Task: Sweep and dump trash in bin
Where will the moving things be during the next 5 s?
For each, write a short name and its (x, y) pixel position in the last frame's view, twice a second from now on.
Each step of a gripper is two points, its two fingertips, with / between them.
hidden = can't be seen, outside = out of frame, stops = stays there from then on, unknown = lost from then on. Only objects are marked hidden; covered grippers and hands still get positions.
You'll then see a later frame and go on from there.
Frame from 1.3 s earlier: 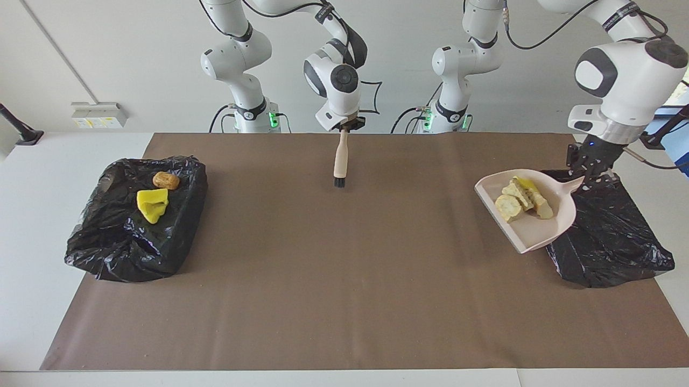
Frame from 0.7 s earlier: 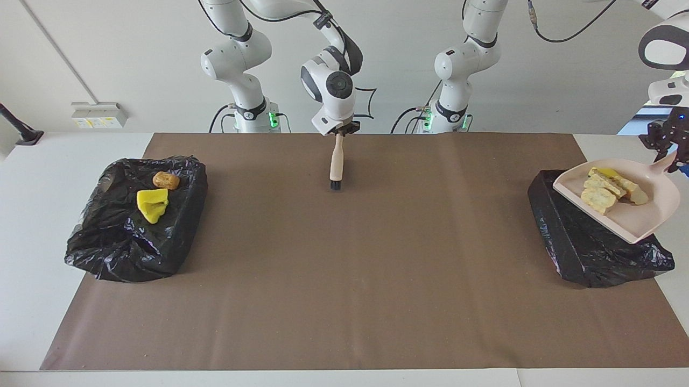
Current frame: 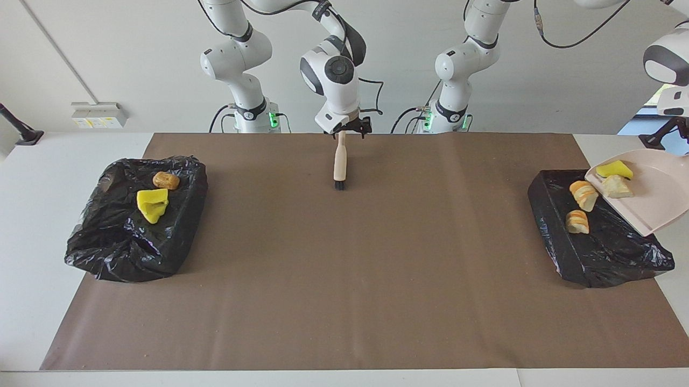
pink dustpan: (647, 188) (661, 180) (663, 176) (604, 194) (532, 215) (452, 230) (393, 243) (366, 255) (355, 261) (345, 266) (344, 267)
yellow wedge: (614, 169) (611, 172) (604, 190) stops
pale bread chunk: (616, 187) (562, 201) stops
robot's left gripper: outside outside outside (657, 154)/(669, 161) (562, 173)/(574, 179) (461, 185)/(472, 189) (386, 201)/(396, 203) (363, 213)/(374, 214) (346, 220)/(357, 220) (341, 226)/(352, 226) (336, 227)/(366, 227)
robot's right gripper: (335, 138)/(361, 137) (309, 160)/(338, 160) (263, 158)/(297, 161) (233, 138)/(270, 141) (203, 128)/(241, 131) (165, 124)/(203, 127) (157, 106)/(195, 108) stops

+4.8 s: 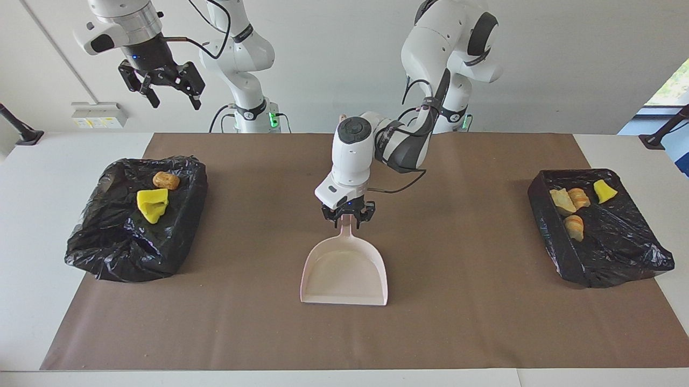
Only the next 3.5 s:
robot's left gripper: (337, 226)/(357, 226) (358, 227)/(390, 228) (441, 184)/(478, 188) (516, 128)/(558, 134) (547, 109)/(592, 116) (542, 101)/(587, 108) (541, 100)/(585, 104) (531, 100)/(574, 104)

